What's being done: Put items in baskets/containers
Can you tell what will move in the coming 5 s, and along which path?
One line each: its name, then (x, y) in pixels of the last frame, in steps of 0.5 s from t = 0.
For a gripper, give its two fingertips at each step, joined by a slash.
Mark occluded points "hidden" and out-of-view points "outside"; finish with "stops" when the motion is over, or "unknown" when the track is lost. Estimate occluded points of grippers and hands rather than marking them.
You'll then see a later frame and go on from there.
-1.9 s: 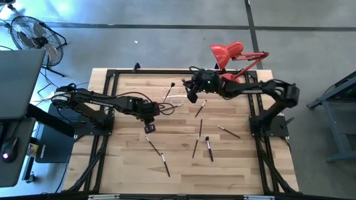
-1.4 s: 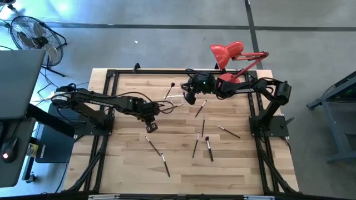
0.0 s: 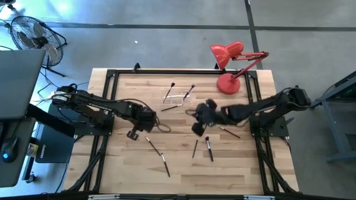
slim black brush with pale tip: (153, 146) (153, 146) (153, 146) (153, 146) (153, 146) (153, 146) (155, 144) (158, 141) (160, 138) hidden hidden
black brush with long silver ferrule: (165, 164) (165, 164) (165, 164) (165, 164) (165, 164) (165, 164) (169, 164) (174, 164) (177, 164) stops
robot's left gripper: (145, 128)/(145, 128) (143, 135)/(143, 135) (148, 135)/(146, 139) (146, 135)/(143, 138) (147, 135)/(144, 139) (148, 134)/(145, 138) (148, 136)/(146, 139) (149, 136)/(149, 136) (153, 136)/(153, 136) (157, 137)/(157, 137) (158, 139)/(158, 139)
robot's right gripper: (191, 116)/(191, 116) (176, 142)/(176, 142) (172, 147)/(172, 147) (170, 146)/(170, 146) (170, 146)/(170, 146) (170, 146)/(170, 146) (170, 145)/(170, 145) (170, 143)/(171, 143) (173, 145)/(174, 141) (172, 140)/(173, 135) (174, 137)/(174, 132)

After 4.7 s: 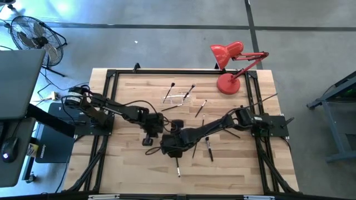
slim black brush with pale tip: hidden hidden hidden (174, 141) (195, 127) (203, 119) (201, 113) (199, 111) hidden hidden hidden
robot's left gripper: (158, 138)/(158, 138) (157, 140)/(157, 140) (158, 141)/(158, 142) (168, 132)/(167, 137) (165, 114)/(166, 119) (169, 107)/(171, 111) (170, 108)/(172, 112) (170, 108)/(173, 112) (170, 108)/(173, 112) (170, 108)/(173, 113) (164, 112)/(167, 117)
robot's right gripper: (172, 138)/(172, 133) (175, 138)/(175, 134) (175, 137)/(175, 137) (190, 135)/(190, 135) (198, 128)/(198, 128) (203, 125)/(203, 125) (205, 119)/(205, 117) (199, 114)/(198, 111) (199, 114)/(197, 111) (198, 116)/(197, 116) (189, 123)/(189, 123)

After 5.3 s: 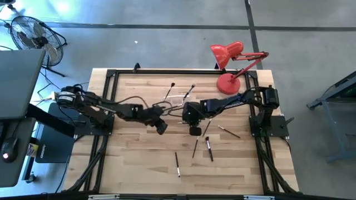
slim black brush with pale tip: (191, 123) (189, 123) (187, 124) (186, 125) stops
robot's left gripper: (165, 122)/(168, 125) (166, 121)/(169, 122) (166, 121)/(169, 122) (173, 119)/(173, 122) (177, 125)/(177, 125) (176, 124)/(176, 124) (176, 125)/(176, 125) stops
robot's right gripper: (187, 124)/(187, 124) (184, 123)/(184, 123) (190, 124)/(190, 122) (190, 123)/(190, 121) (191, 122)/(191, 122) (191, 122)/(191, 122) (191, 122)/(191, 121) (189, 121)/(189, 121) (190, 121)/(190, 120) stops

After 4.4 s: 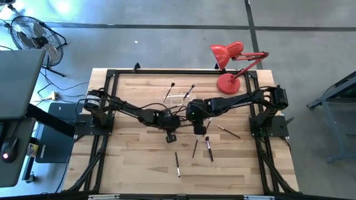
slim black brush with pale tip: (184, 126) (184, 126) (184, 126) (184, 126) (185, 127) (185, 127) (186, 128) (185, 126) (177, 116) (165, 104) (165, 99)
robot's left gripper: (177, 128)/(177, 128) (176, 127)/(176, 127) (176, 129)/(176, 129) (177, 128)/(177, 128) (177, 128)/(177, 128) (177, 128)/(177, 128) (176, 127)/(177, 130) (162, 121)/(163, 124) (155, 119)/(155, 122) (153, 108)/(152, 111) (152, 100)/(152, 101)
robot's right gripper: (191, 123)/(191, 118) (192, 123)/(191, 118) (191, 126)/(191, 120) (192, 129)/(191, 124) (195, 126)/(195, 124) (195, 127)/(195, 127) (195, 129)/(195, 129) (193, 128)/(193, 128) (182, 123)/(182, 123) (168, 114)/(168, 114) (167, 109)/(167, 109)

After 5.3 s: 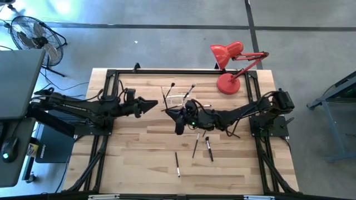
slim black brush with pale tip: (165, 99) (164, 102) (164, 102) (164, 102) (164, 102) (164, 101) (165, 101) (165, 101) (165, 102) (165, 110) (165, 113)
robot's left gripper: (158, 101)/(158, 102) (163, 105)/(163, 107) (161, 99)/(163, 103) (162, 97)/(164, 101) (165, 94)/(166, 96) (165, 94)/(166, 95) (168, 96)/(169, 98) (168, 94)/(168, 96) (169, 98)/(169, 98) (170, 106)/(170, 107) (171, 113)/(171, 113)
robot's right gripper: (167, 111)/(167, 111) (167, 113)/(167, 113) (168, 112)/(168, 112) (167, 112)/(167, 112) (167, 111)/(168, 111) (167, 111)/(168, 110) (167, 110)/(168, 109) (168, 110)/(168, 110) (168, 110)/(168, 110) (172, 112)/(174, 109) (168, 112)/(170, 108)

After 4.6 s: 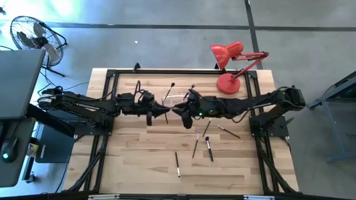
slim black brush with pale tip: (165, 112) (165, 113) (166, 112) (169, 112) (172, 112) (173, 109) (174, 104) (178, 96) (177, 95) stops
robot's left gripper: (170, 109)/(170, 109) (171, 113)/(171, 113) (172, 112)/(172, 112) (177, 113)/(177, 113) (177, 113)/(177, 113) (177, 111)/(177, 115) (174, 105)/(175, 110) (163, 103)/(165, 107) (158, 105)/(160, 109) stops
robot's right gripper: (173, 111)/(175, 107) (168, 113)/(169, 108) (167, 109)/(169, 104) (167, 110)/(168, 105) (167, 108)/(168, 108) (167, 107)/(168, 107) (170, 102)/(170, 101) (173, 88)/(173, 88) (171, 89)/(171, 89) (170, 90)/(173, 86) (175, 104)/(176, 101)

